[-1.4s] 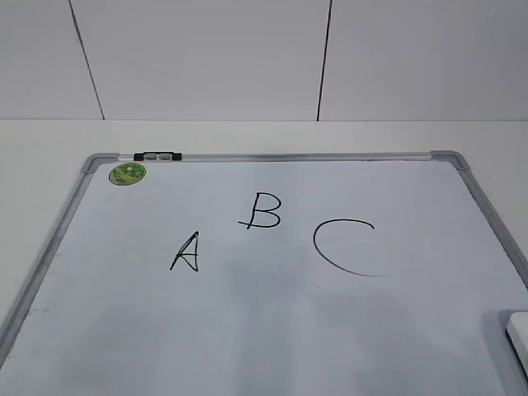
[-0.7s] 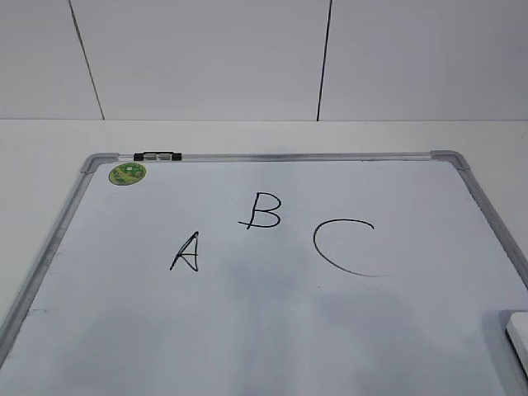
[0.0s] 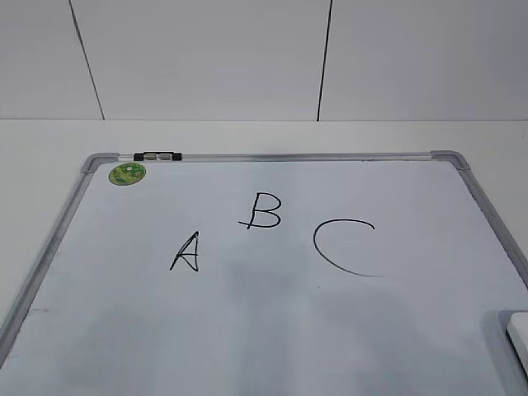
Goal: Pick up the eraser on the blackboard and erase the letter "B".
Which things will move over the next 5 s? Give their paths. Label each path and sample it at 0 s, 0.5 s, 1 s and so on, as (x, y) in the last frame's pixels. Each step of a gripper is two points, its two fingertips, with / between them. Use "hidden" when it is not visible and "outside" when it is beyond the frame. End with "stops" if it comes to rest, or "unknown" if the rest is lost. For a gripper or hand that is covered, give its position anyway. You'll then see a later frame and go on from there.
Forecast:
robot's left gripper: outside outside outside outside/(16, 194) (33, 237)/(73, 233) (55, 225)/(92, 223) (58, 232)/(93, 231) (58, 231)/(93, 230) (62, 244)/(97, 243) (63, 247)/(97, 245) (64, 250)/(97, 249)

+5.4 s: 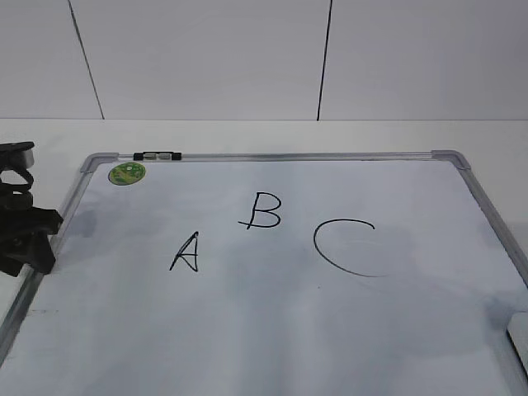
robot's left gripper: (68, 250)/(93, 249) (74, 250)/(91, 250) (78, 250)/(94, 249) (81, 257)/(97, 255) stops

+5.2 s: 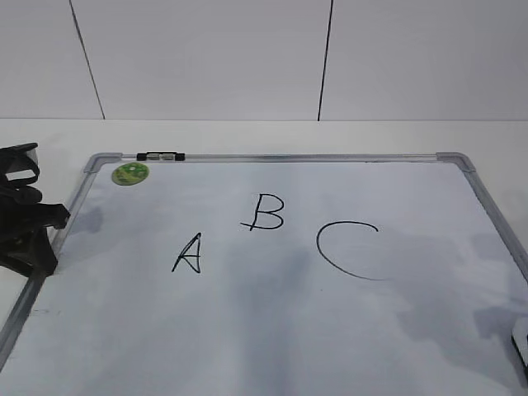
white board eraser: (526, 350) (526, 335) (518, 292) (470, 238) (381, 200) (314, 187) (289, 197) (282, 204) (279, 205) (254, 218) (246, 222)
robot's right gripper: outside outside (508, 300)/outside (463, 238)/(511, 238) (346, 198)/(388, 192) (288, 174)/(328, 164) (253, 191)/(289, 179) (258, 203)/(292, 190) (256, 206)/(290, 193) (232, 219)/(266, 204) (224, 224)/(258, 207)

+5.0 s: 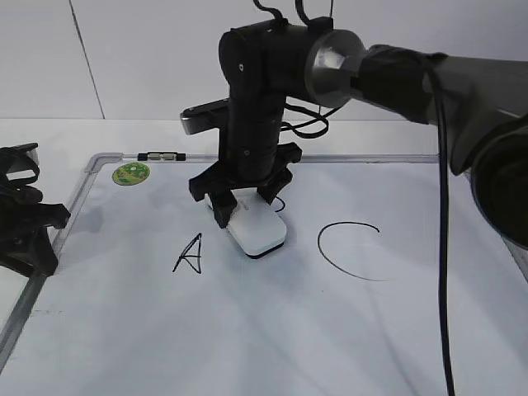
white board eraser: (246, 223) (259, 215) (276, 205) (290, 199) (290, 199) (258, 215) (247, 221) (256, 215) (262, 212) (269, 208) (239, 212)
robot's right gripper: (225, 223)/(259, 207) (232, 219)/(266, 203) (259, 205)/(292, 192) (274, 198)/(308, 187) (268, 200)/(302, 189) (225, 221)/(260, 207) (226, 221)/(261, 206) (248, 209)/(283, 196) (266, 200)/(301, 190) (249, 207)/(284, 196) (207, 228)/(244, 216)

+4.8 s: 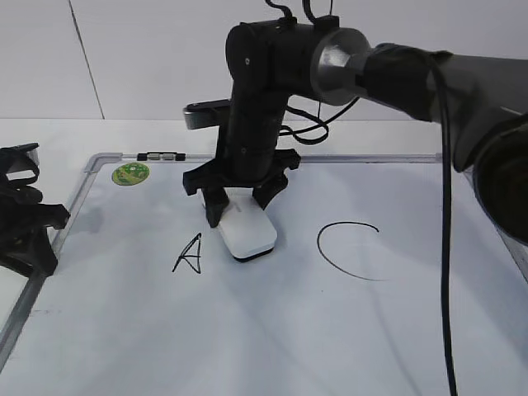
white board eraser: (239, 224) (240, 195) (272, 133) (376, 104) (489, 164) (500, 219) (504, 246) (503, 252) (503, 256) (502, 258) (501, 260)
robot's right gripper: (213, 224)/(250, 213) (212, 222)/(249, 209) (223, 120)/(266, 108) (351, 102)/(399, 90) (482, 177)/outside (495, 223)/outside (481, 244)/(526, 238) (482, 257)/outside (482, 254)/(526, 249) (484, 253)/outside (482, 253)/outside

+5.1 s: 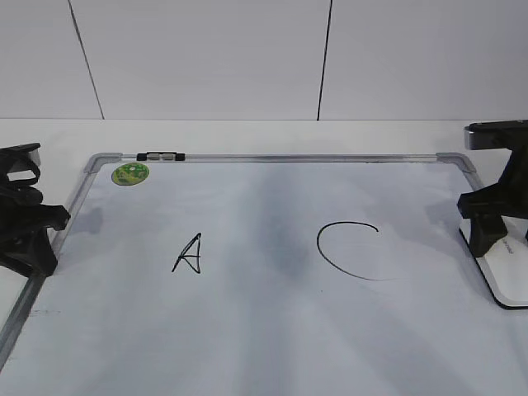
robot's left gripper: (79, 261)/(90, 260) (68, 261)/(95, 260) (53, 257)/(98, 256) (44, 165)/(90, 164) outside/(22, 2) outside outside outside outside outside outside
robot's right gripper: (482, 253)/outside (482, 254)/outside (484, 249)/outside (500, 184)/outside outside outside outside outside outside outside outside

